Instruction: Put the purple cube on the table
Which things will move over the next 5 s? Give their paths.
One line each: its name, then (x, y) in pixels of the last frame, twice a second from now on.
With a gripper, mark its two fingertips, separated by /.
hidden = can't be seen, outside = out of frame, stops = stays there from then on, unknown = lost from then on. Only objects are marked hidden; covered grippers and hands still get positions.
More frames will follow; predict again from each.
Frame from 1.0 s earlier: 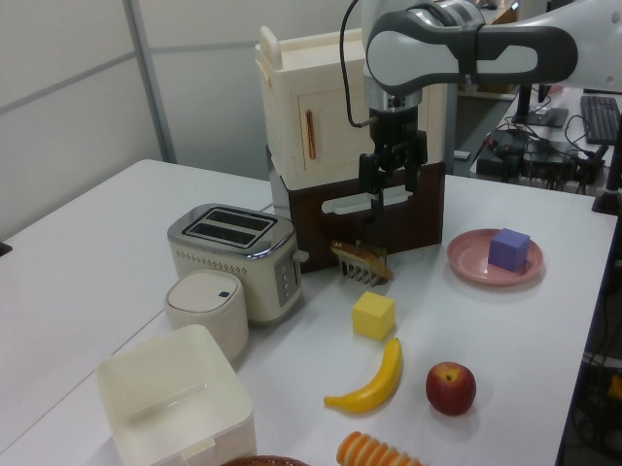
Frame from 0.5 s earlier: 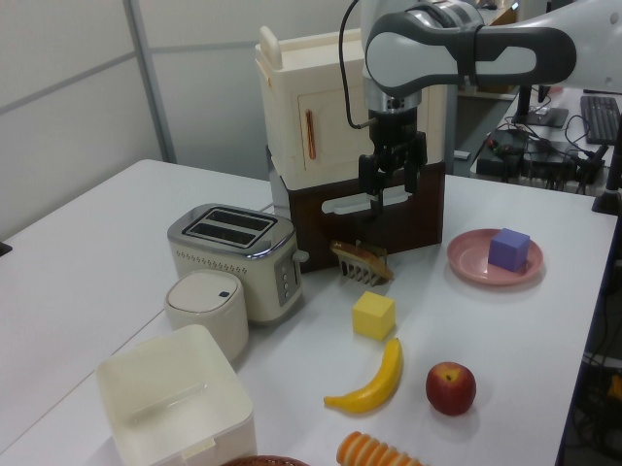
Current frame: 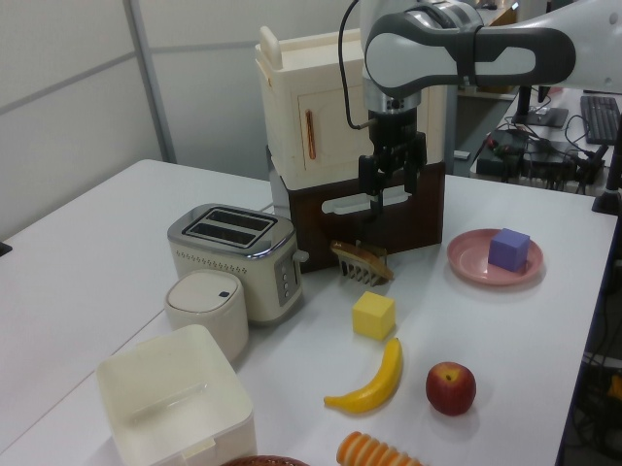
purple cube: (509, 249) (509, 249) (509, 249) (509, 249) (510, 249) (497, 240) (452, 234) (392, 285) (354, 330) (354, 328) (363, 319)
yellow cube: (373, 316) (373, 316) (373, 316) (373, 316) (373, 316) (373, 316) (373, 316) (366, 322) (334, 351) (327, 358) (327, 358)
gripper: (410, 193)/(379, 212) (438, 179)/(408, 196) (500, 190)/(477, 208) (518, 220)/(500, 241) (531, 230)/(515, 253) (521, 236)/(510, 249) (472, 225)/(460, 237) (411, 281)/(398, 294) (369, 325)/(354, 340) (374, 319)/(360, 335) (381, 292)/(354, 319)

